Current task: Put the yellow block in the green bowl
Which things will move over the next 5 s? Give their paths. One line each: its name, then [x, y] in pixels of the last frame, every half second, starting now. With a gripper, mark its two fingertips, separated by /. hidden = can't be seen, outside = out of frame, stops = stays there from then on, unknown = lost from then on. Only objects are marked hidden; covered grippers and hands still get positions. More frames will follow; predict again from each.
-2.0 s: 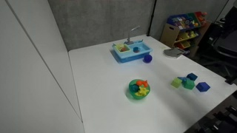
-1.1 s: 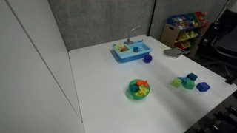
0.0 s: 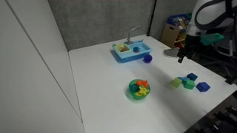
gripper: [189, 59]/[180, 63] [188, 65]/[180, 68] [188, 69]/[180, 73] [187, 70]/[180, 74] [184, 72]/[178, 77] [180, 75]/[176, 80] [178, 76]/[173, 81] [178, 77]/[174, 82] [179, 78]/[174, 83] [178, 80]/[174, 85] [175, 80]/[173, 84]

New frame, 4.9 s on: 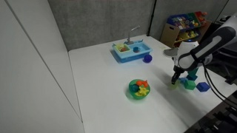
yellow block: [174, 84] [171, 77] [168, 71] [167, 70] [157, 72] [148, 75] [142, 83] [140, 87] [138, 90] stops
gripper: [176, 81]/[173, 84] [172, 74]/[170, 78] [170, 67]/[167, 71] [170, 67]/[168, 71] [160, 66]/[158, 70] [148, 72]/[147, 77] [142, 79]/[141, 84] [141, 83]/[140, 89] [141, 82]/[141, 90] [142, 72]/[140, 80] [154, 56]/[149, 62]

